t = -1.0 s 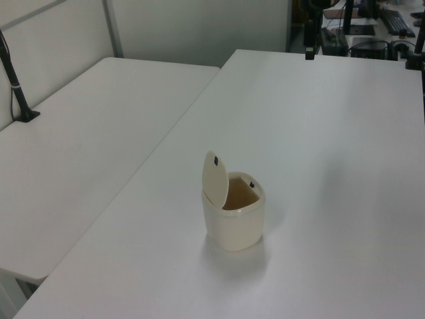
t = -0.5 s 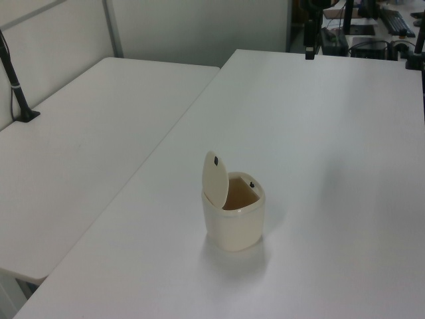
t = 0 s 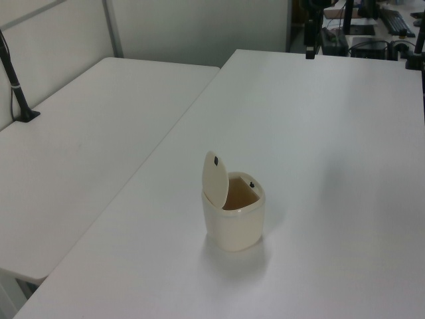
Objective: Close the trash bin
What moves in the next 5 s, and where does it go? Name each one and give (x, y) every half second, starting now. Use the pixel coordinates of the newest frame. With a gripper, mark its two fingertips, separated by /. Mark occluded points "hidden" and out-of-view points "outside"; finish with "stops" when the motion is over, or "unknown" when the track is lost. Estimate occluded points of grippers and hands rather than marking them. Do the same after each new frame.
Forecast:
cream trash bin lid: (215, 179) (215, 179) (215, 179) (215, 179) (215, 179) (215, 179) (215, 179) (215, 179) (217, 180) (224, 181) (230, 186)
gripper: (315, 46)/(310, 59) (313, 56)/(312, 58) (309, 56)/(309, 56) (272, 66)/(272, 66) (235, 87)/(235, 87) (201, 114)/(201, 114) (195, 139)/(195, 139) (204, 153)/(204, 153) (209, 157)/(209, 158) (223, 164)/(224, 164) (237, 174)/(237, 174)

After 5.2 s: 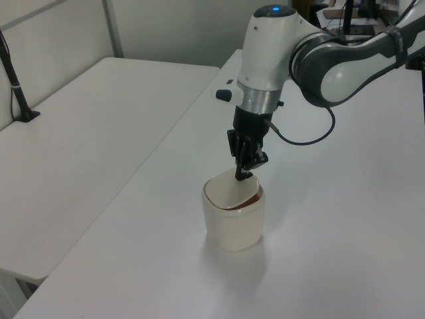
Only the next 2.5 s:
gripper: (240, 179)/(240, 179) (244, 185)/(244, 186) (245, 187)/(245, 187) (243, 147)/(243, 148) (282, 77)/(282, 77) (306, 51)/(306, 51)

